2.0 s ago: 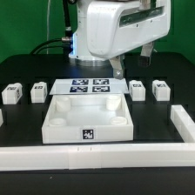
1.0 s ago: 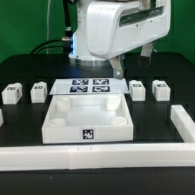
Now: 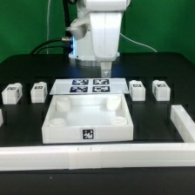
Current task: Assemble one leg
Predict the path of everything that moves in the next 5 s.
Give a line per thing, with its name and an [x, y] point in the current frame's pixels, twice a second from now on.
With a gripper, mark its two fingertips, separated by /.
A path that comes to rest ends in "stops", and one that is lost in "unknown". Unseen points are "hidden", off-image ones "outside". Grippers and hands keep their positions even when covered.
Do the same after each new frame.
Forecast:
white square tabletop: [88, 118] [88, 118] [88, 118] [88, 118] [90, 118] [94, 120] [129, 129] [139, 129] stops
robot gripper: [106, 77]/[105, 65] [92, 101]/[91, 85] [89, 106]/[88, 95] [88, 106]/[88, 102] [87, 106]/[87, 101] [91, 107]/[91, 102] [122, 116]/[122, 111] [131, 117]/[130, 111] [131, 119]/[129, 109] [132, 123]/[127, 105] [136, 113]/[136, 96]

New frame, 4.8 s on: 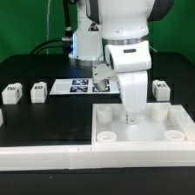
white table leg with tags: [161, 90] [161, 90] [161, 90] [161, 90] [161, 90] [161, 90] [161, 90] [161, 90] [161, 90] [165, 90] [166, 90]
robot gripper: [132, 124]/[126, 105] [143, 97]/[149, 83] [150, 82]/[170, 71] [150, 83]/[186, 74] [150, 89]/[187, 82] [150, 93]/[186, 85] [151, 95]/[185, 87] [151, 94]/[186, 87] [153, 94]/[185, 89] [158, 94]/[178, 91] [160, 94]/[175, 91]

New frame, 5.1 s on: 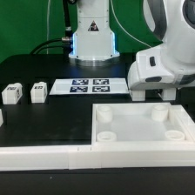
white table leg with tags: [166, 90] [168, 84] [165, 71] [161, 68] [165, 49] [165, 54] [173, 97] [181, 109] [181, 109] [179, 113] [178, 115]
robot gripper: [160, 94]/[175, 91] [160, 88]/[177, 85] [156, 72]/[176, 69] [153, 67]/[173, 63] [155, 44]/[179, 39] [154, 48]/[178, 44] [161, 94]/[187, 88] [169, 105]/[193, 99] [169, 105]/[193, 98] [167, 109]/[193, 103] [165, 111]/[193, 105]

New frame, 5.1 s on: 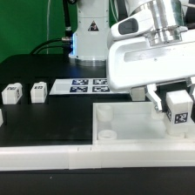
white table leg with tags: [178, 115] [179, 115] [179, 115] [179, 115] [179, 115] [179, 116] [179, 116] [174, 112] [176, 114] [179, 114] [181, 114]
robot gripper: [164, 112]/[193, 105] [155, 114]/[193, 104] [156, 109]/[193, 99] [156, 105]/[193, 96] [159, 110]/[193, 99] [161, 115]/[193, 104] [167, 114]/[193, 108] [161, 104]/[187, 109] [164, 103]/[185, 113] [166, 101]/[189, 114] [168, 100]/[193, 115]

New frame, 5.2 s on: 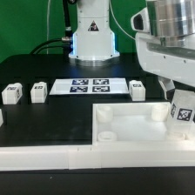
white table leg with tags: [182, 115] [182, 115] [180, 115] [177, 115] [178, 116] [181, 116] [182, 116] [181, 116] [180, 116] stops
robot gripper: [169, 99]/[193, 116] [161, 107]/[193, 111] [161, 110]/[193, 111] [164, 109]/[188, 115] [169, 107]/[183, 119] [173, 105]/[190, 121] [168, 106]/[193, 119] [164, 111]/[193, 116] [163, 113]/[191, 117] [169, 110]/[182, 121] [174, 108]/[179, 122]

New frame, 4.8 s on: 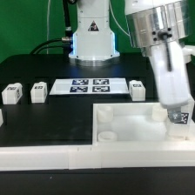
robot gripper: [178, 107]/[176, 122] [168, 109]/[185, 121] [158, 112]/[193, 120] [158, 112]/[193, 119] [160, 112]/[190, 118] [164, 110]/[179, 120] [175, 107]/[174, 122] [166, 107]/[189, 120] [159, 109]/[193, 115] [160, 110]/[193, 113] [165, 109]/[191, 115]

